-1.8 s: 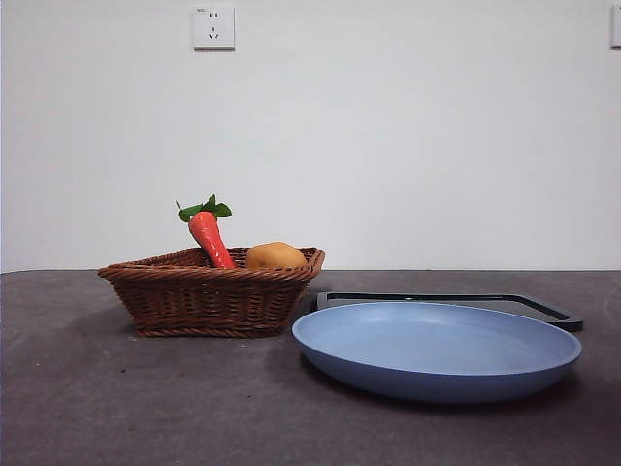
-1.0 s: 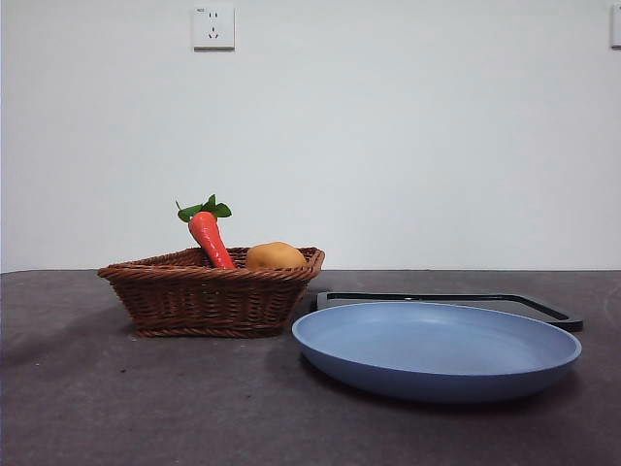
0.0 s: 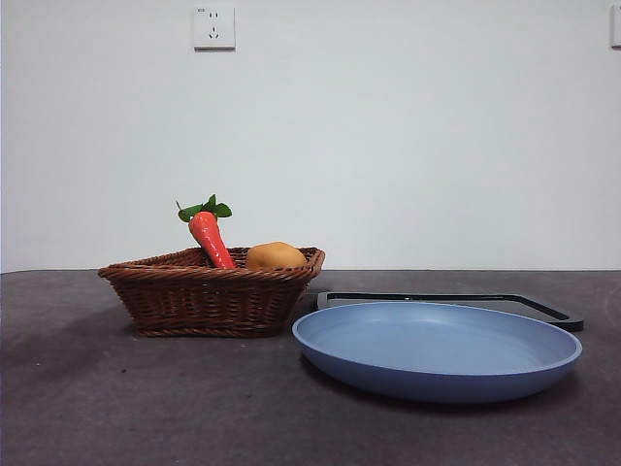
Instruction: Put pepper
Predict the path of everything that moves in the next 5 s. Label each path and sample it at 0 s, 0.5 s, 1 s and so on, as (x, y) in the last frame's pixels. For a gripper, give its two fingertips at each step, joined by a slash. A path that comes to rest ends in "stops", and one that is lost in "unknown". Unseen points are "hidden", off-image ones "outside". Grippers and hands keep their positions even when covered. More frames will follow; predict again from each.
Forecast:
blue plate: (437, 350) (437, 350) (437, 350) (440, 344) (493, 239) (532, 149) (534, 118) (534, 120) (511, 147) (442, 222) (436, 231)
green pepper: hidden hidden hidden hidden hidden hidden hidden hidden (259, 217) (352, 140) (382, 218)
left gripper: outside outside outside outside outside (156, 149)/(202, 132) (203, 260)/(247, 261) (201, 285)/(239, 288) (230, 224)/(260, 226) (322, 155)/(355, 149) (342, 223)/(387, 227)
right gripper: outside outside (523, 296)/(572, 313) (535, 351)/(551, 361) outside outside outside outside outside (548, 214)/(560, 225) (547, 215)/(560, 227)

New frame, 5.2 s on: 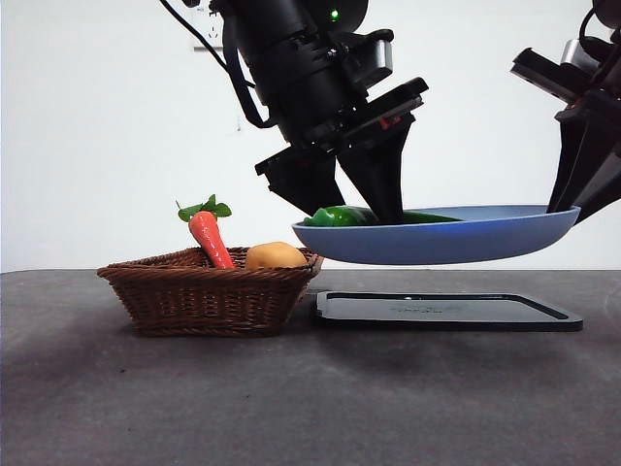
blue plate: (436, 234) (437, 214) (441, 253) (452, 297) stops
green pepper: (379, 221) (387, 198) (429, 245) (440, 288) stops
left gripper: (337, 225)/(396, 231) (341, 105)/(384, 81) outside outside outside outside outside outside outside outside outside
right gripper: (547, 217)/(561, 229) (542, 208)/(553, 220) (526, 248)/(531, 260) (533, 291)/(546, 304) (537, 228)/(579, 248) (568, 51)/(609, 79) outside outside outside outside outside

